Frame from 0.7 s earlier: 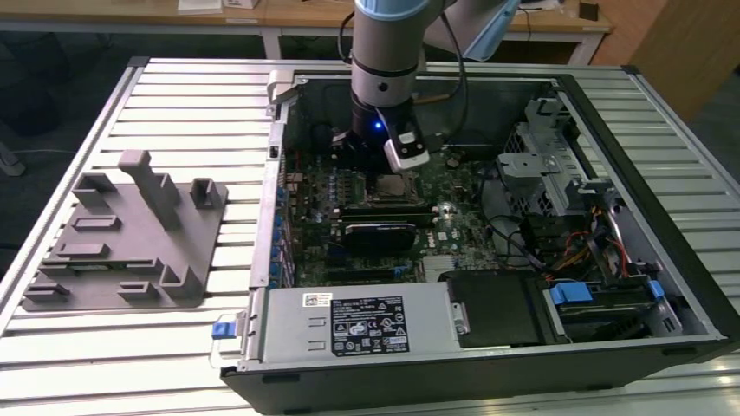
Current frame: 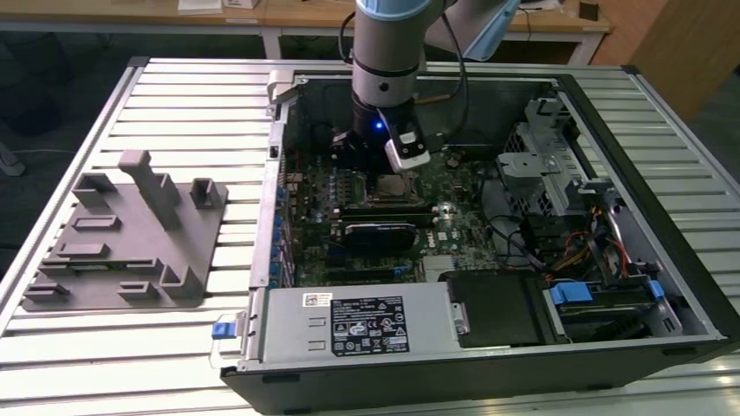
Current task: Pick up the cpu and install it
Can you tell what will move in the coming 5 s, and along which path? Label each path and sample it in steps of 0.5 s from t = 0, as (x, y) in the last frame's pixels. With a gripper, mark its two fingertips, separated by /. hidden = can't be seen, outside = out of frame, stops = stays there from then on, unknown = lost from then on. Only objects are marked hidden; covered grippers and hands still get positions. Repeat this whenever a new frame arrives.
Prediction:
gripper: (371, 186)/(371, 186) (372, 186)/(371, 186) (372, 186)/(372, 186) (372, 185)/(372, 185) (372, 183)/(372, 183) (373, 179)/(372, 179) (373, 176)/(373, 176) (376, 176)/(375, 176) (379, 176)/(379, 176) (385, 176)/(385, 176) (391, 176)/(391, 176)

